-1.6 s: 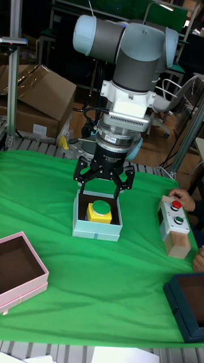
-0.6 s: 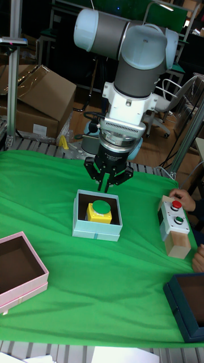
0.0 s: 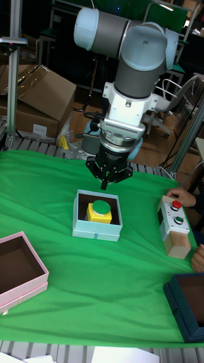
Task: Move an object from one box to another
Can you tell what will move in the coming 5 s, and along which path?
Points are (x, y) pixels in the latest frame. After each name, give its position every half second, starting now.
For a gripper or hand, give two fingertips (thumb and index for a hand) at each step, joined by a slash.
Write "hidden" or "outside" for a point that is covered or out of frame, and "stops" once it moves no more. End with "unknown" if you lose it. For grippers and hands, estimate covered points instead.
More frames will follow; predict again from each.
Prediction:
yellow switch with green button: (99, 216) (99, 216) (99, 216) (96, 215) (80, 214) (73, 213) (71, 212) (69, 212) (69, 212) (66, 211) (59, 209)
light blue box: (97, 216) (97, 216) (97, 216) (94, 216) (78, 215) (71, 214) (69, 213) (68, 212) (68, 212) (65, 212) (57, 210)
black two-finger gripper: (102, 189)/(105, 189) (99, 190)/(101, 190) (96, 190)/(98, 191) (94, 191)/(96, 192) (94, 193)/(97, 193) (91, 193)/(94, 193) (83, 192)/(86, 192) (77, 191)/(79, 191) (76, 193)/(80, 192) (72, 194)/(81, 193) (66, 195)/(83, 191)
human hand on the left: (173, 198)/(167, 196) (170, 202)/(160, 201) (166, 206)/(153, 207) (157, 212)/(141, 213) (126, 226)/(107, 221) (119, 224)/(103, 219) (134, 205)/(126, 204) (143, 191)/(140, 192) (124, 195)/(114, 188) (109, 198)/(96, 186) (98, 196)/(89, 188)

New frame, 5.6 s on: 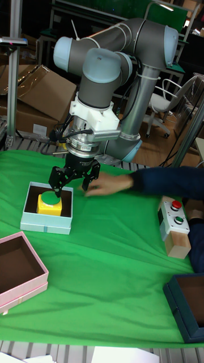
black two-finger gripper: (59, 196)/(85, 190) (55, 195)/(82, 190) (50, 196)/(78, 191) (45, 199)/(73, 193) (40, 201)/(70, 195) (39, 205)/(68, 199) (37, 208)/(67, 203) (37, 210)/(67, 205) (36, 212)/(65, 207) (36, 213)/(63, 209) (35, 213)/(62, 210)
human hand on the left: (85, 195)/(80, 189) (118, 194)/(119, 196) (124, 195)/(127, 198) (124, 196)/(126, 198) stops

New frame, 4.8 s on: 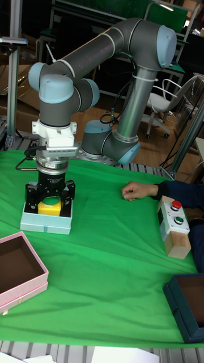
yellow switch with green button: (50, 207) (48, 207) (48, 203) (48, 198) (42, 202) (35, 205) (28, 210) (23, 224) (18, 238) (17, 245) (16, 248)
black two-finger gripper: (36, 214)/(62, 210) (34, 213)/(61, 210) (34, 207)/(61, 206) (34, 202)/(62, 201) (34, 206)/(55, 201) (34, 210)/(47, 201) (35, 216)/(41, 203) (35, 228)/(37, 213) (36, 241)/(33, 223) (35, 248)/(32, 230) (34, 250)/(31, 233)

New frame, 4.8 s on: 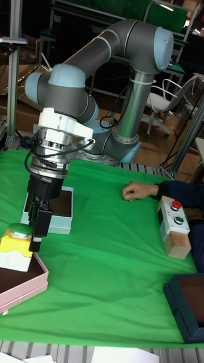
yellow switch with green button: (16, 248) (16, 248) (17, 249) (16, 248) (16, 247) (16, 247) (18, 249) (19, 250) (22, 250) (25, 249) (28, 249)
pink box: (14, 273) (14, 273) (14, 273) (14, 273) (14, 273) (14, 273) (14, 273) (14, 273) (16, 272) (18, 271) (20, 270)
black two-finger gripper: (34, 250)/(31, 233) (35, 251)/(30, 233) (35, 251)/(30, 234) (35, 251)/(28, 233) (34, 250)/(27, 233) (34, 250)/(26, 233) (36, 252)/(27, 235) (38, 253)/(27, 236) (41, 253)/(29, 236) (44, 252)/(31, 236) (47, 251)/(34, 235)

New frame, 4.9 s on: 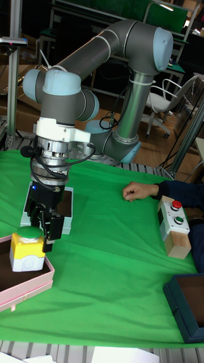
yellow switch with green button: (28, 249) (31, 248) (35, 247) (37, 246) (40, 245) (42, 244) (43, 241) (41, 238) (41, 237) (38, 237) (36, 242)
pink box: (20, 271) (23, 269) (26, 267) (28, 266) (29, 265) (32, 264) (34, 262) (34, 261) stops
black two-finger gripper: (47, 251)/(34, 235) (50, 250)/(37, 234) (53, 248)/(40, 233) (55, 248)/(42, 232) (57, 247)/(45, 231) (58, 246)/(47, 230) (58, 244)/(49, 227) (56, 242)/(51, 225) (55, 242)/(51, 224) (52, 242)/(50, 224) (50, 247)/(47, 229)

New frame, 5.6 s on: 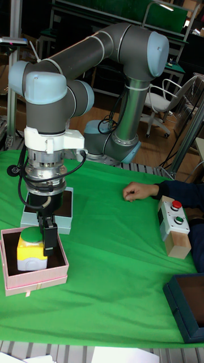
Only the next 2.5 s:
yellow switch with green button: (32, 249) (37, 256) (41, 262) stops
black two-finger gripper: (48, 255)/(43, 236) (50, 253)/(44, 234) (52, 248)/(45, 230) (50, 229)/(49, 220) (50, 212)/(52, 211) (53, 209)/(56, 208)

